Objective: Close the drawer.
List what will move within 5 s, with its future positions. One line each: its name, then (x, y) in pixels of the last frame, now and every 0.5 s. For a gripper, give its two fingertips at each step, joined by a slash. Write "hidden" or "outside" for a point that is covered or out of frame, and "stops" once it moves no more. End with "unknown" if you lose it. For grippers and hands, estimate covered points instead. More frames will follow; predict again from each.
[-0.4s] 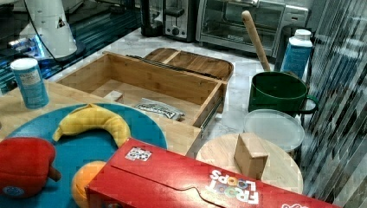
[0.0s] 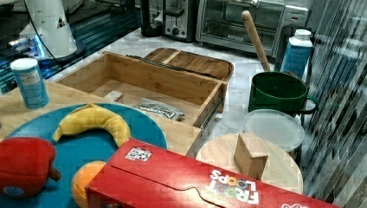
wooden drawer: (147, 93) (147, 93) (147, 93) (147, 93) (147, 93) (147, 93) (147, 93) (147, 93) (147, 93) (132, 107) (117, 120)
black robot gripper: outside outside outside outside (194, 24)/(197, 24) (187, 45)/(190, 46) (179, 60)/(183, 61) (173, 65)/(177, 66) (167, 70)/(171, 71) (155, 81)/(159, 83) (143, 93)/(147, 94)

